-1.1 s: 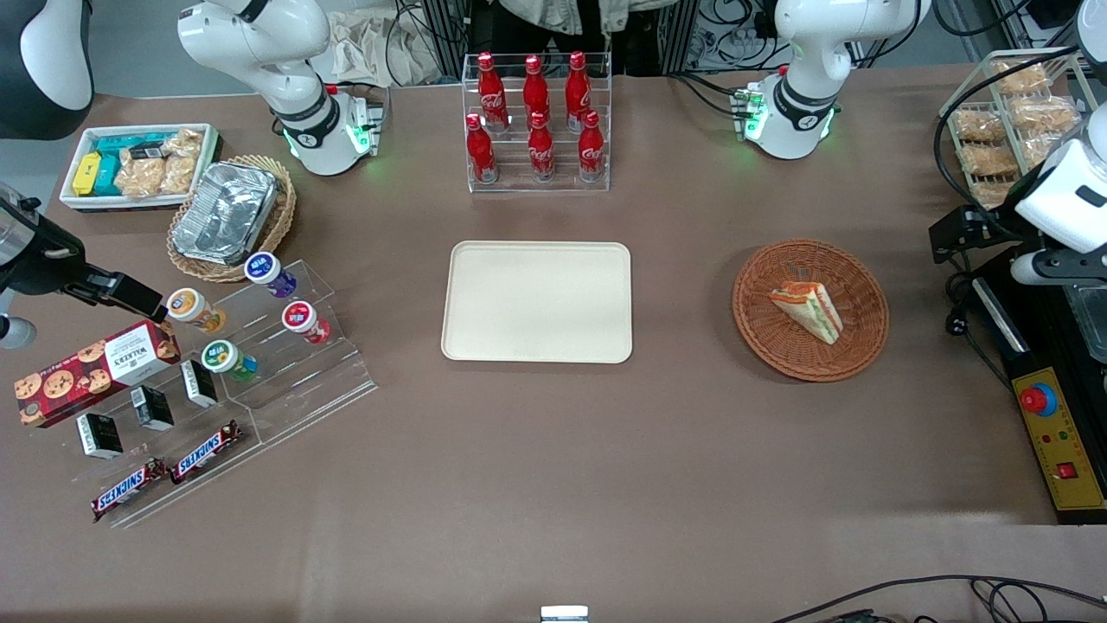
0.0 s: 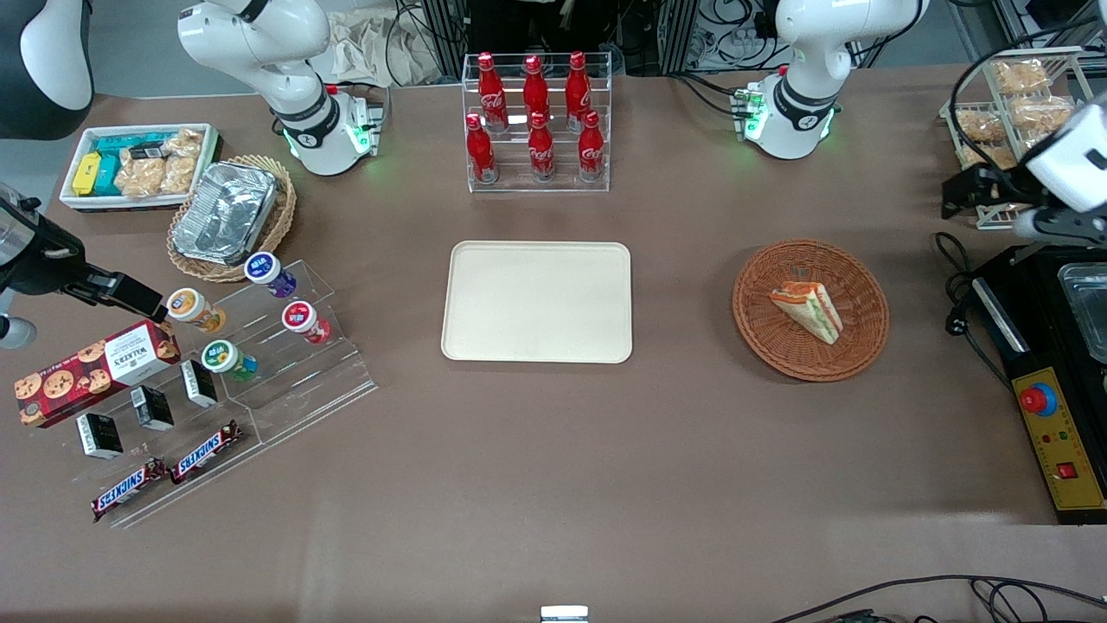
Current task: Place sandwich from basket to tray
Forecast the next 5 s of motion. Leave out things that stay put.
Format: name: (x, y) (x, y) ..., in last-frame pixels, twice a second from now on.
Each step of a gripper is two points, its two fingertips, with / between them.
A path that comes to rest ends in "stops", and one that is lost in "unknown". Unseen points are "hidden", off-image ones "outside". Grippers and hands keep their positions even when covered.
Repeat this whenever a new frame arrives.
triangular sandwich: (808, 310) (808, 310) (808, 310) (808, 310) (808, 310) (808, 310) (808, 310) (812, 309) (840, 292) (877, 263) (859, 245)
gripper: (944, 213)/(1014, 221) (894, 219)/(955, 217) (862, 254)/(910, 231) (839, 287)/(877, 254) (820, 308)/(851, 275) (811, 312)/(838, 279) (807, 314)/(833, 281) (809, 312)/(823, 294) (834, 295)/(841, 288) (890, 253)/(898, 249) (874, 232)/(884, 229)

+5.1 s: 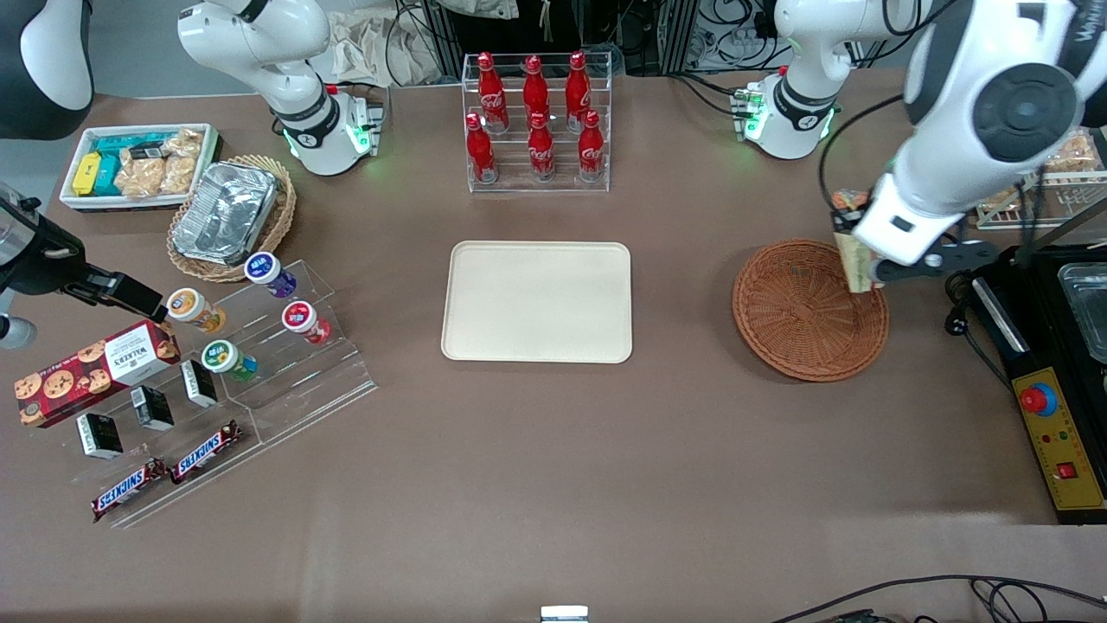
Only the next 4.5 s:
triangular sandwich: (854, 241) (777, 229) (688, 246) (633, 266) (609, 287) stops
gripper: (861, 230)/(871, 228) (770, 210)/(779, 209) (686, 233)/(693, 232) (619, 247)/(625, 246) (603, 279)/(608, 279) (601, 283)/(611, 283) (602, 284)/(646, 281) (688, 282)/(745, 267) (827, 289)/(894, 278) (939, 269)/(1017, 270)

